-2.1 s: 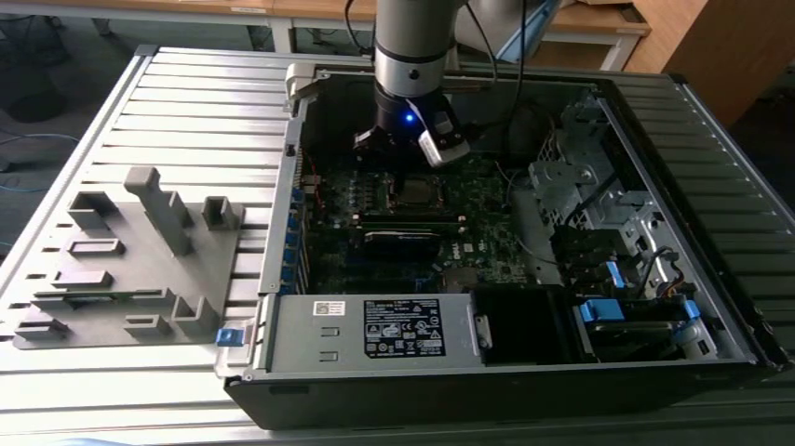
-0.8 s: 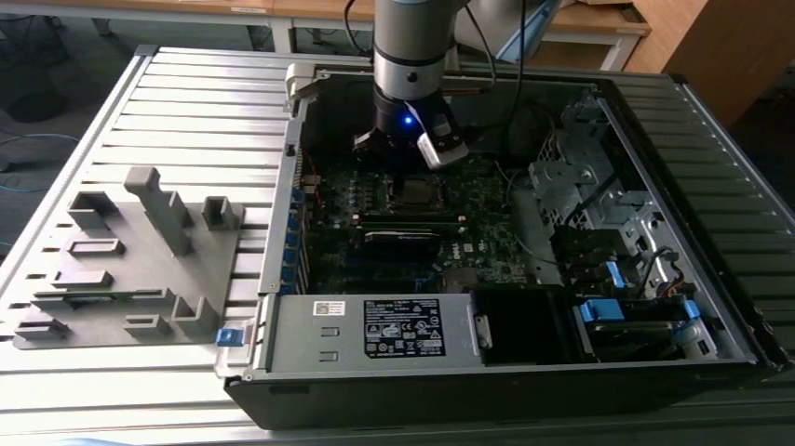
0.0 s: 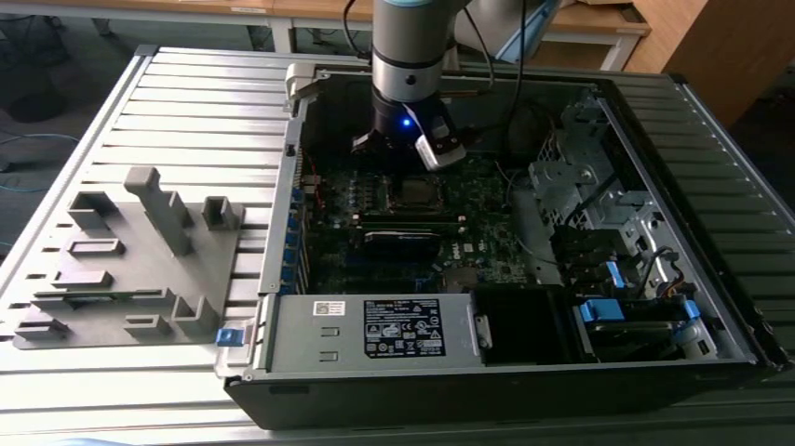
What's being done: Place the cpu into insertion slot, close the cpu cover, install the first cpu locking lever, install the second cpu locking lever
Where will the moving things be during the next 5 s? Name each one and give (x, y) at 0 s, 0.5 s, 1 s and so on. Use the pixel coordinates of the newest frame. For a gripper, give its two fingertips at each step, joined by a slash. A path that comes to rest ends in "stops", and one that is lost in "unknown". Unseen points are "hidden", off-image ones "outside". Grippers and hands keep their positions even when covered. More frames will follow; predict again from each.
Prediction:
gripper: (401, 186)/(401, 186) (401, 187)/(401, 187) (401, 188)/(400, 188) (401, 188)/(400, 188) (400, 189)/(400, 189) (401, 185)/(400, 185) (401, 182)/(401, 182) (401, 181)/(401, 181) (408, 181)/(408, 181) (415, 181)/(415, 181) (418, 181)/(417, 181)

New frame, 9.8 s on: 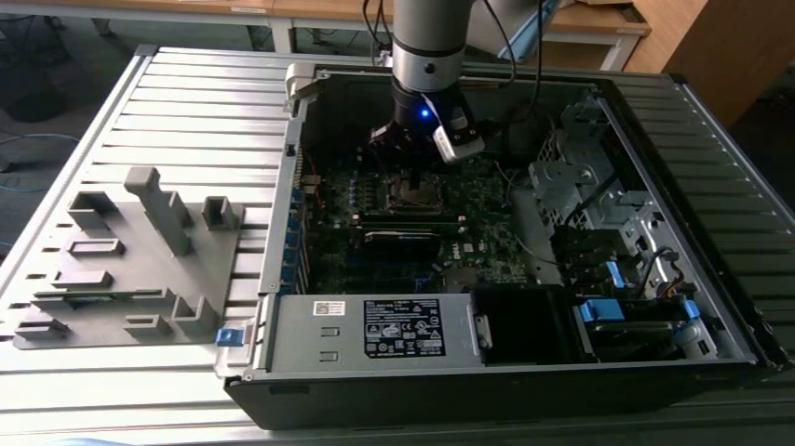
gripper: (418, 181)/(418, 181) (418, 181)/(418, 181) (418, 178)/(418, 178) (419, 173)/(418, 173) (419, 171)/(419, 171) (419, 171)/(419, 171) (419, 171)/(418, 171) (413, 171)/(413, 171) (402, 172)/(402, 172) (395, 172)/(394, 172) (395, 172)/(394, 172)

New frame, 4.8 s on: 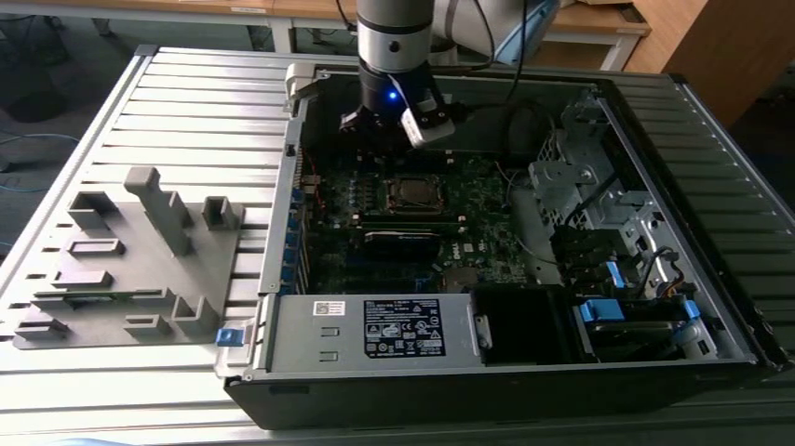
gripper: (395, 172)/(394, 172) (395, 170)/(394, 170) (395, 166)/(395, 166) (395, 164)/(395, 164) (392, 164)/(391, 164) (383, 164)/(382, 164) (376, 164)/(375, 164) (374, 164)/(374, 164) stops

